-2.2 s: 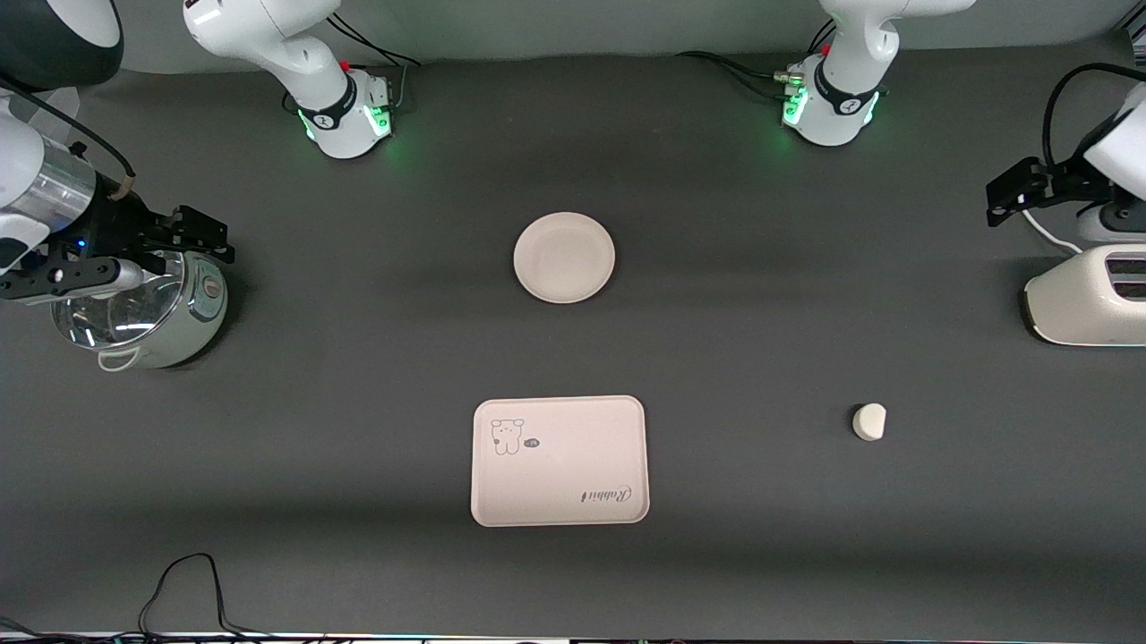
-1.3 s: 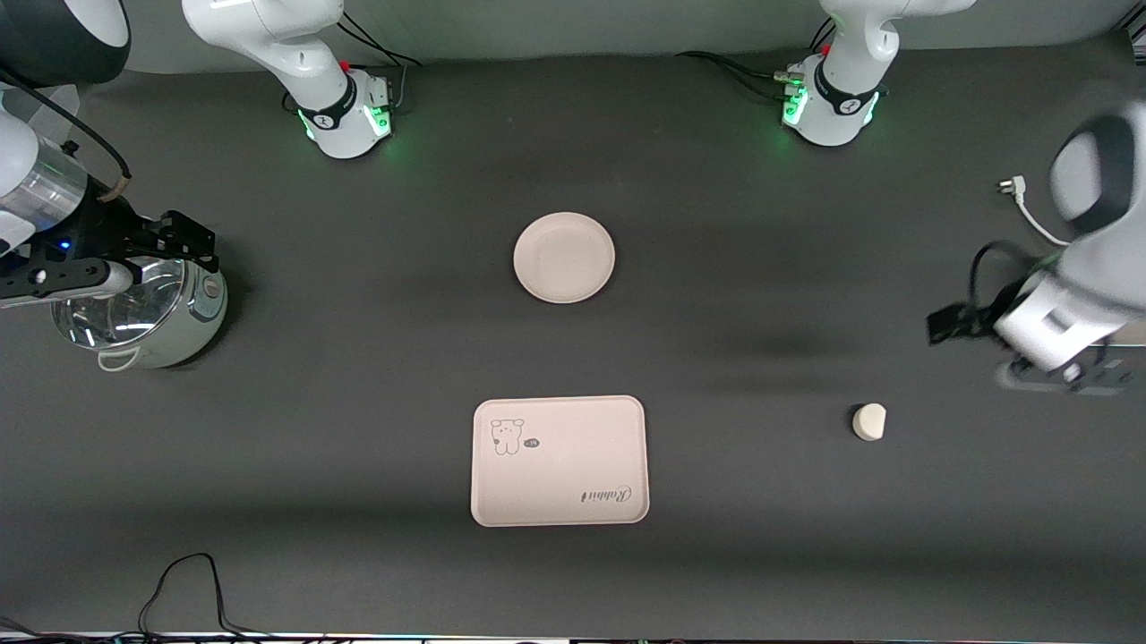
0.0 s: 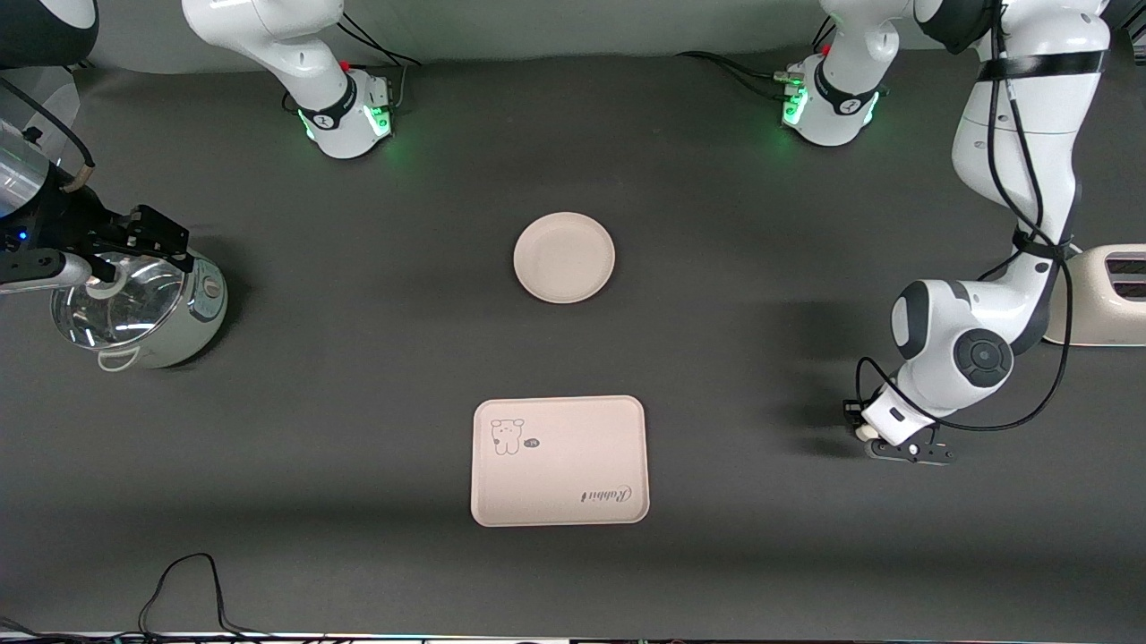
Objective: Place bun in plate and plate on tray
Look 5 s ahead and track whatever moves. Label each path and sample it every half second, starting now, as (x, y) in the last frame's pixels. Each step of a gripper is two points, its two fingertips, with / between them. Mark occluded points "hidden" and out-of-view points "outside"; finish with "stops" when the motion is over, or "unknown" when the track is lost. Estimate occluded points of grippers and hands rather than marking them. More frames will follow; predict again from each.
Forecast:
small white bun: (868, 422) hidden hidden hidden hidden hidden hidden hidden (578, 254) stops
robot's left gripper: (856, 424)/(870, 426) (785, 404)/(790, 404) (618, 271)/(623, 270) (560, 275)/(565, 274) (558, 269)/(571, 267) (544, 258)/(587, 252) (542, 260)/(587, 255) (634, 323)/(692, 314) (858, 393)/(924, 383) (969, 333)/(1042, 327) (978, 301)/(1055, 296)
robot's right gripper: (117, 275)/(189, 267) (122, 275)/(194, 266) (144, 277)/(215, 266) (238, 260)/(295, 245) (294, 258)/(345, 244) (337, 267)/(386, 257) (347, 270)/(396, 261) (407, 279)/(454, 271) (482, 261)/(525, 256) (492, 253)/(534, 250) (501, 254)/(538, 252)

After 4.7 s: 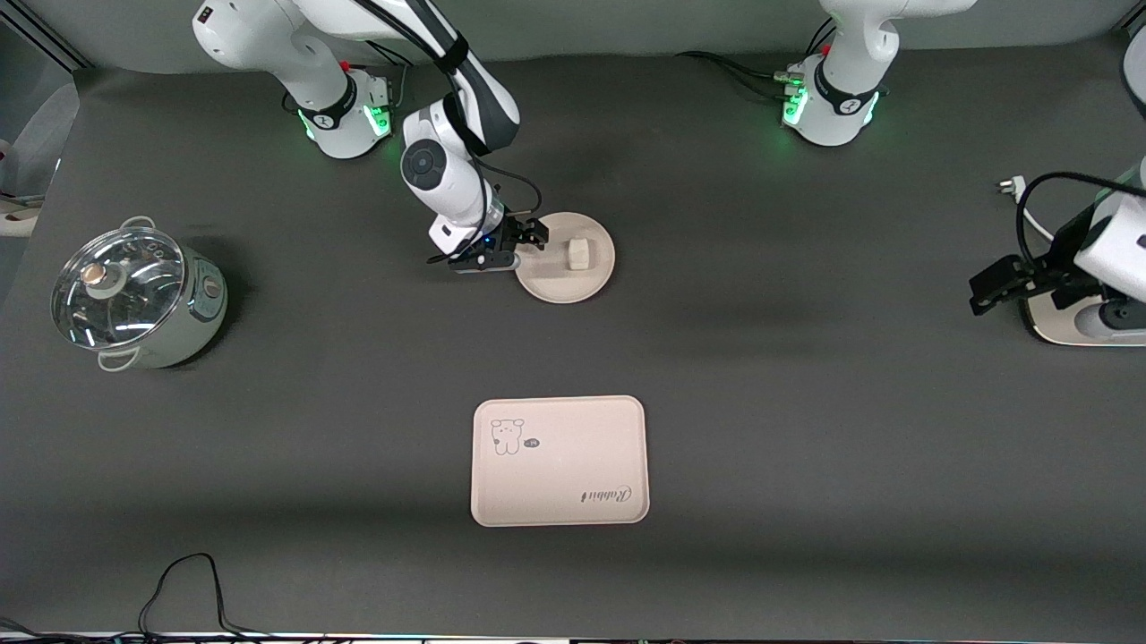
small white bun: (578, 254) (579, 254) (586, 254) (589, 256) (563, 251) (533, 291) (560, 407) (580, 453) stops
round cream plate: (564, 258) (565, 258) (572, 259) (573, 259) (546, 256) (511, 298) (537, 413) (559, 456) stops
robot's right gripper: (500, 249)/(540, 246) (506, 256)/(533, 255) (525, 254)/(527, 254) (526, 252)/(528, 252) (489, 250)/(491, 250) (447, 291)/(450, 291) (480, 402)/(482, 403) (508, 441)/(510, 441) (514, 441)/(516, 442) (492, 444)/(520, 448) (377, 405)/(433, 398)

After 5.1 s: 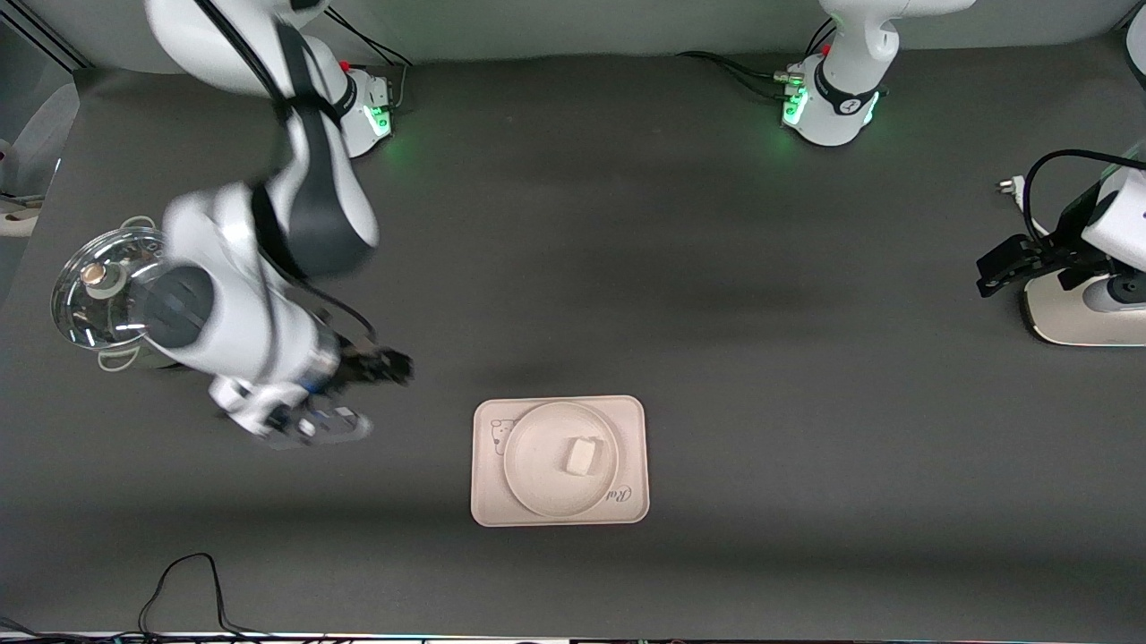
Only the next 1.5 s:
robot's right gripper: (339, 384)/(399, 376) (231, 286)/(301, 274) (185, 256)/(255, 244) (150, 244)/(220, 233)

